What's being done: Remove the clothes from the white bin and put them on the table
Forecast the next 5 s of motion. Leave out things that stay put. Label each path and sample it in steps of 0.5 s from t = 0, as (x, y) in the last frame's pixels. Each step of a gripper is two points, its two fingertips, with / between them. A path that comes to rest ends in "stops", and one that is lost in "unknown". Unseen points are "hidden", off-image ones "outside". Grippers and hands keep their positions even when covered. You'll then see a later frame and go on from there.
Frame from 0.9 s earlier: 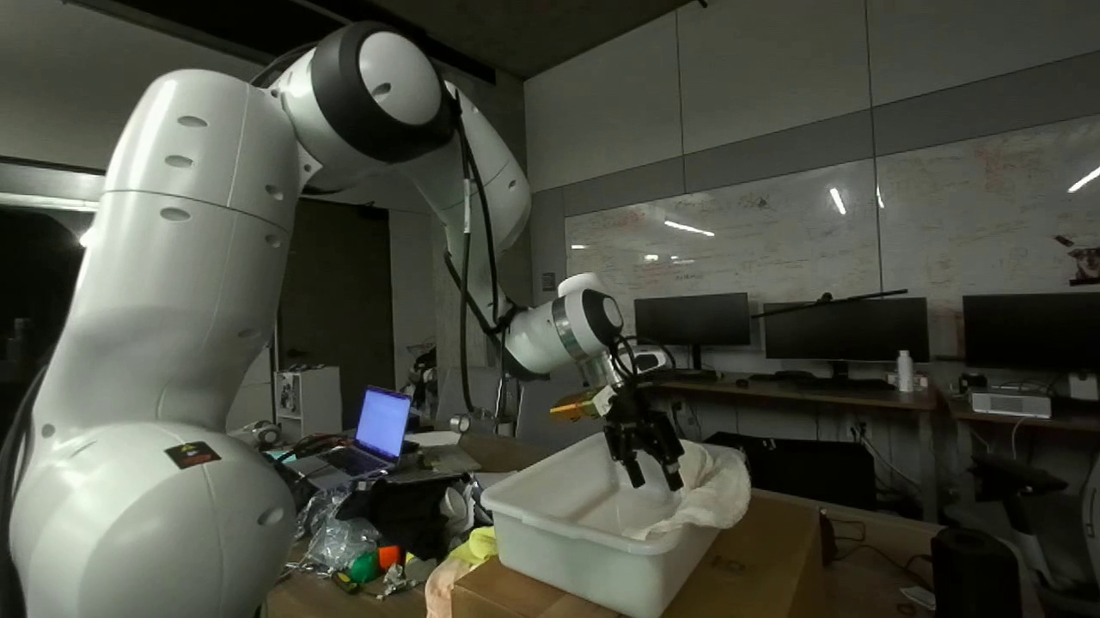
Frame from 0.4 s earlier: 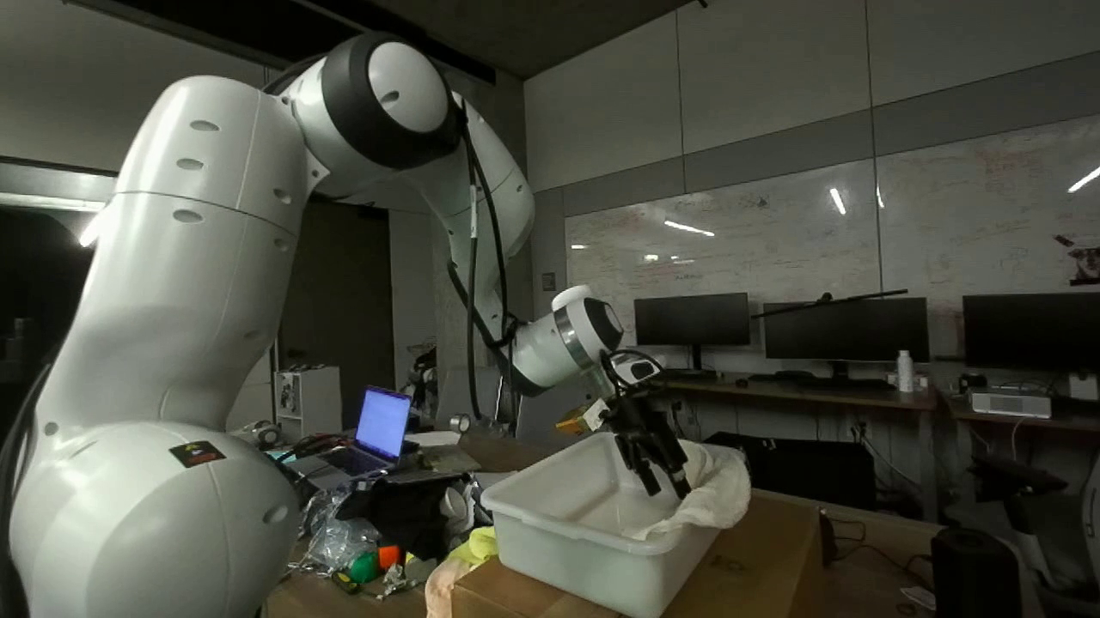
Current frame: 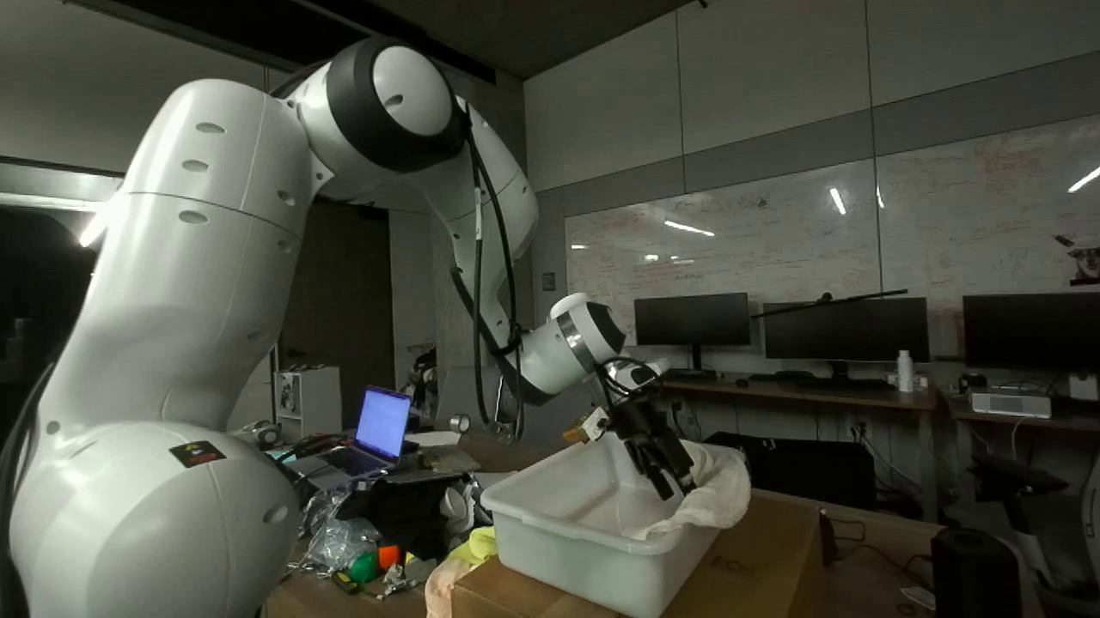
white towel: (696, 493) (698, 493) (705, 494) (703, 499) (700, 503) (699, 500) (691, 465) (673, 411) (602, 408) (529, 407) (461, 411)
gripper: (694, 497)/(668, 496) (702, 507)/(679, 506) (711, 522)/(688, 522) (719, 528)/(700, 528) (715, 533)/(710, 533) (713, 514)/(711, 514) (709, 429)/(707, 428) (676, 327)/(673, 326) (615, 320)/(612, 320) (540, 331)/(536, 330) (463, 335)/(459, 335)

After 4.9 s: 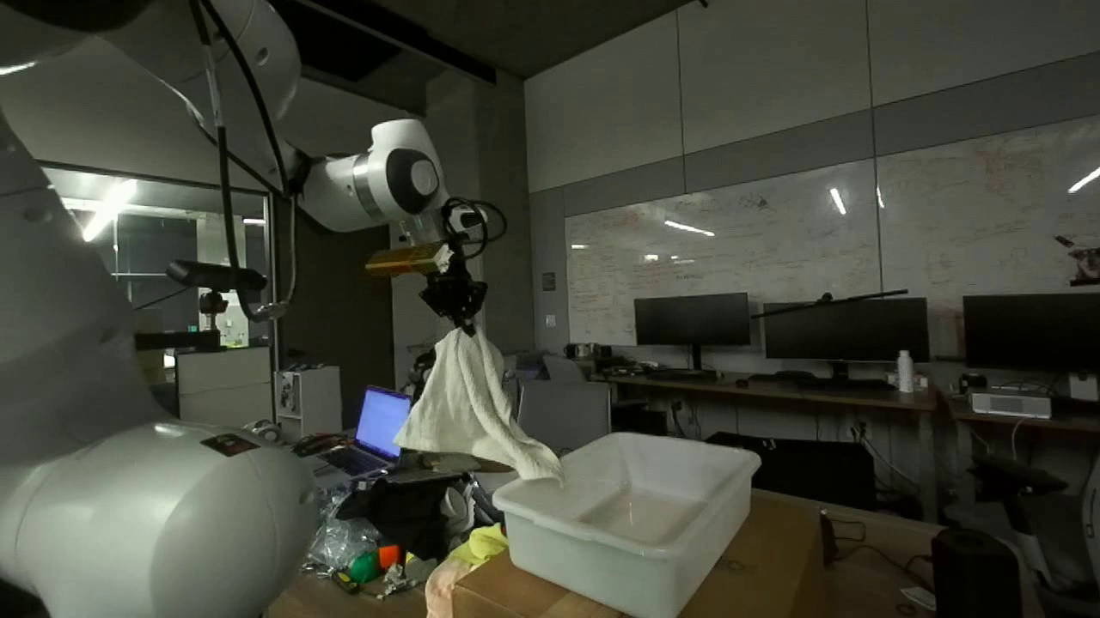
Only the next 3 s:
white towel: (466, 410) (430, 413) (481, 420) hidden hidden hidden hidden
gripper: (471, 335)/(466, 335) (443, 344)/(438, 344) (491, 337)/(487, 338) (525, 347)/(504, 356) (521, 376)/(476, 387) (523, 389)/(468, 397) (537, 394)/(482, 400)

